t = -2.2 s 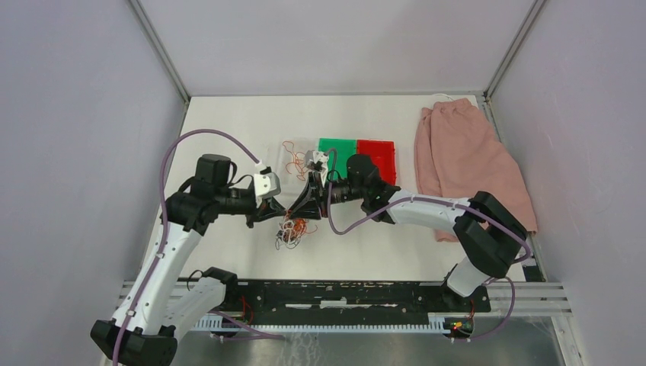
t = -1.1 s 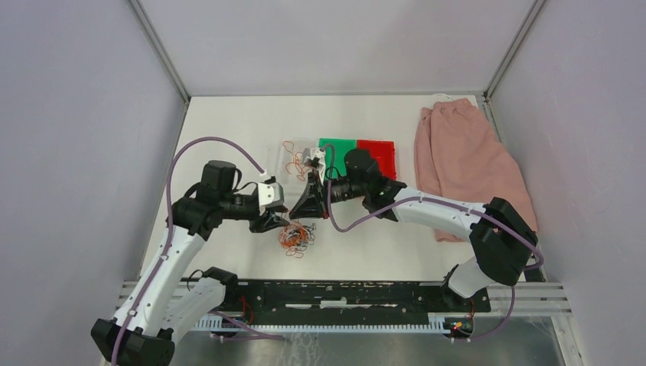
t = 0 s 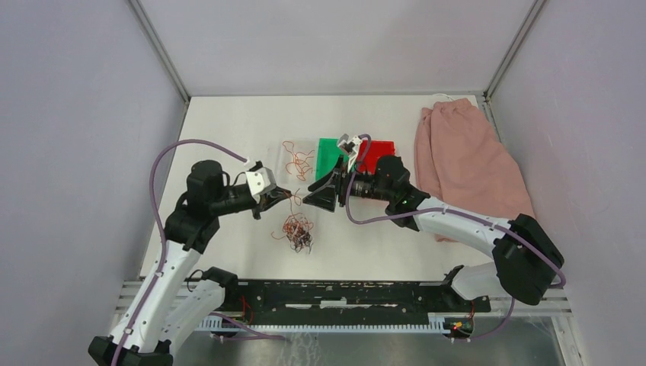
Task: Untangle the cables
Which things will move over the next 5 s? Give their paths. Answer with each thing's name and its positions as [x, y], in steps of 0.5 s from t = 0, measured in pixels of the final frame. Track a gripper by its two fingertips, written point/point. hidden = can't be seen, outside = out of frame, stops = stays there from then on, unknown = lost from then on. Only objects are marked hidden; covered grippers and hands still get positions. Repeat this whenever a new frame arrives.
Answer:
tangled cable bundle: [297, 232] [299, 223] [294, 213] [296, 214] [310, 222] [309, 206] [321, 213] [334, 221] stops
long orange cable: [294, 223] [295, 213] [293, 199] [295, 183] [293, 162] [282, 136] [262, 115] [161, 107] [252, 127] [269, 121] [274, 112]
thin orange cable: [296, 230] [297, 221] [293, 211] [295, 212] [309, 219] [307, 204] [320, 210] [331, 217] stops
robot's left gripper: [291, 194]/[291, 194] [292, 182]/[292, 182] [293, 164]/[293, 164] [290, 133]/[290, 133] [273, 93]/[273, 93] [253, 39]/[253, 39] outside outside [207, 8]/[207, 8] [247, 29]/[247, 29] [260, 32]/[260, 32]
robot's right gripper: [303, 199]/[309, 188] [292, 209]/[299, 198] [290, 202]/[297, 195] [298, 209]/[305, 201] [309, 216]/[318, 205] [314, 216]/[324, 204] [324, 223]/[334, 212] [340, 233]/[352, 221] [329, 211]/[345, 196] [329, 210]/[343, 200] [329, 219]/[339, 211]

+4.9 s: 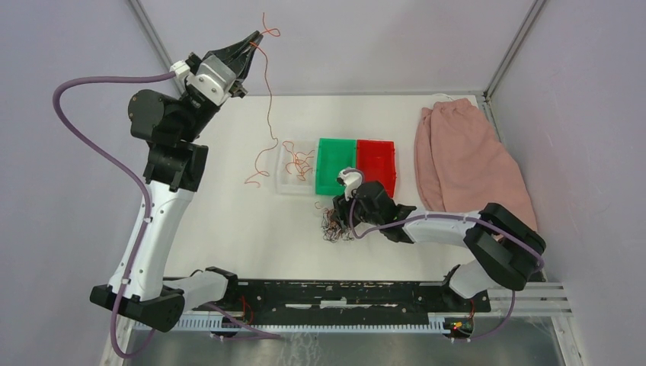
long orange cable: [268, 111] [296, 117] [278, 111] [294, 111] [301, 129] [305, 146] [294, 163] [282, 173] [297, 160] stops
robot's left gripper: [260, 32]/[260, 32] [267, 31]/[267, 31] [272, 26]/[272, 26] [276, 24]/[276, 24] [281, 29]/[281, 29] [288, 91]/[288, 91] [263, 105]/[263, 105] [266, 104]/[266, 104] [290, 79]/[290, 79] [289, 71]/[289, 71] [287, 73]/[287, 73]
robot's right gripper: [330, 217]/[341, 209] [327, 220]/[337, 211] [329, 224]/[338, 216] [332, 227]/[340, 220] [333, 228]/[341, 220] [332, 228]/[340, 221] [330, 229]/[339, 221] [330, 228]/[339, 220] [330, 229]/[341, 219] [308, 192]/[322, 176] [299, 170]/[303, 165]

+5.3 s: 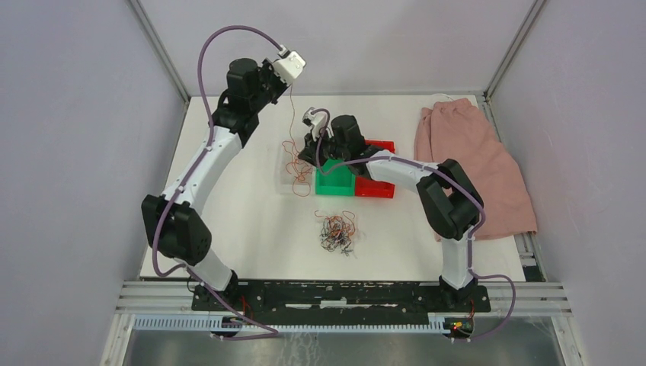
long orange cable: [297, 158] [297, 163] [298, 169] [298, 177] [290, 190] [288, 189] [287, 189] [290, 181] [297, 169] stops
robot's left gripper: [284, 74]/[284, 74] [288, 95]/[288, 95] [298, 132]/[298, 132] [300, 145]/[300, 145] [286, 140]/[299, 154] [257, 127]/[274, 141] [250, 133]/[266, 146] [246, 132]/[262, 145] [253, 147]/[265, 157] [265, 150]/[271, 155] [262, 145]/[266, 148]
robot's right gripper: [299, 156]/[300, 156] [299, 153]/[299, 153] [311, 159]/[316, 155] [325, 143]/[334, 138] [323, 149]/[332, 144] [300, 223]/[301, 205] [299, 233]/[291, 218] [292, 214]/[292, 214] [304, 171]/[304, 171] [302, 167]/[302, 167] [299, 166]/[300, 165]

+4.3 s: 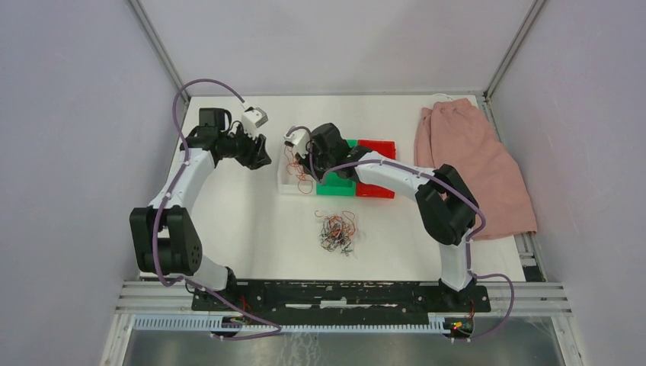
robot's left gripper: [262, 154]/[271, 161] [263, 147]/[268, 151] [261, 145]/[266, 149] [262, 149]/[268, 154] [273, 156]/[279, 158] [272, 148]/[283, 152] [284, 155]/[286, 156] [285, 147]/[285, 147] [302, 152]/[302, 152] [296, 155]/[296, 155] [298, 145]/[298, 145]
robot's right gripper: [306, 170]/[306, 170] [300, 167]/[300, 166] [295, 169]/[300, 164] [295, 162]/[305, 153] [299, 170]/[310, 159] [297, 168]/[308, 158] [297, 167]/[308, 157] [299, 162]/[310, 152] [303, 160]/[322, 147] [315, 154]/[335, 141] [332, 139]/[353, 133]

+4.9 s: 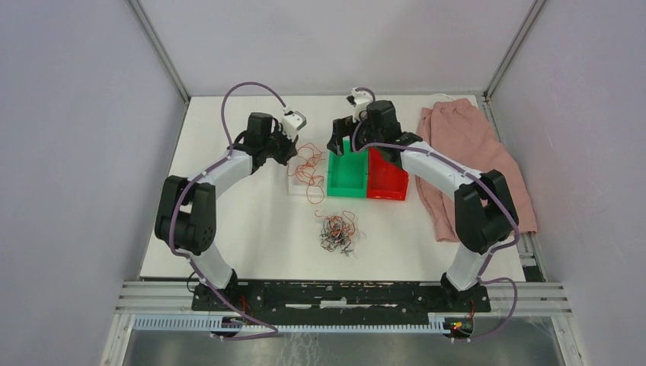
long orange cable: [310, 172] [309, 170] [308, 168] [309, 166] [314, 170] [316, 171] [319, 175] [311, 176] [298, 172] stops
coiled orange cable: [308, 171] [308, 172] [308, 173] [308, 173] [313, 174] [316, 171] [316, 171] [307, 170] [295, 167] stops
clear plastic bin: [308, 168] [308, 168] [308, 168] [308, 168] [313, 169] [315, 169] [315, 169] [306, 166] [294, 163] stops
green plastic bin: [347, 169] [347, 169] [347, 169] [347, 169] [353, 170] [355, 170] [355, 170] [346, 168] [333, 166] stops
red plastic bin: [388, 172] [388, 172] [388, 172] [388, 172] [393, 173] [395, 173] [395, 173] [385, 172] [372, 170] stops
robot's left gripper: [297, 153]/[297, 153] [300, 136]/[300, 136] [301, 131]/[301, 131] [303, 125]/[303, 125] [303, 149]/[303, 149] [305, 150]/[305, 150] [318, 159]/[318, 159] [310, 164]/[310, 164] [287, 146]/[293, 154] [284, 118]/[302, 139] [279, 142]/[295, 166]
robot's right gripper: [329, 145]/[351, 137] [329, 149]/[334, 146] [305, 168]/[306, 166] [309, 155]/[311, 154] [310, 163]/[314, 160] [321, 156]/[335, 150] [364, 152]/[377, 150] [370, 142]/[379, 141] [352, 153]/[363, 151] [342, 155]/[366, 151] [339, 197]/[359, 192]

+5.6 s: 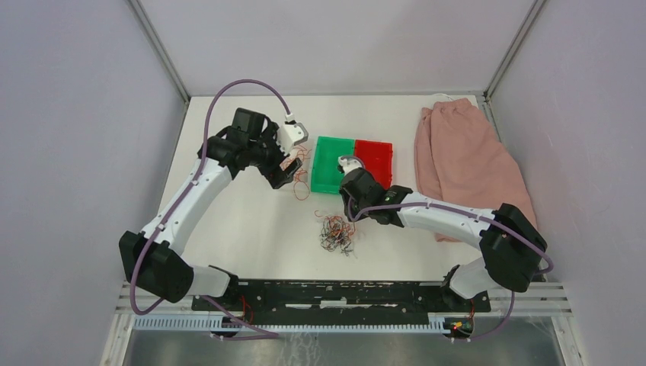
tangled cable bundle: [338, 232] [336, 225] [324, 237] [321, 236] [319, 232] [318, 224] [317, 216] [319, 220] [320, 213] [347, 239] [355, 246]
thin orange cable: [338, 226] [332, 219] [320, 231] [319, 233] [317, 230] [315, 222] [313, 214] [315, 212] [321, 205] [327, 202] [329, 193]
robot's left gripper: [277, 156]/[292, 179] [284, 158]/[297, 184] [302, 174]/[306, 201] [318, 182]/[319, 205] [319, 201]/[319, 211] [318, 197]/[318, 197] [318, 193]/[318, 193] [322, 188]/[322, 188] [329, 180]/[329, 180] [333, 152]/[333, 152] [325, 118]/[325, 118]
robot's right gripper: [346, 212]/[349, 211] [338, 197]/[338, 197] [319, 203]/[319, 203] [315, 203]/[315, 203] [313, 204]/[313, 204] [320, 201]/[329, 191] [321, 200]/[335, 192] [310, 202]/[324, 195] [313, 206]/[328, 200] [328, 221]/[345, 215] [335, 224]/[353, 218]

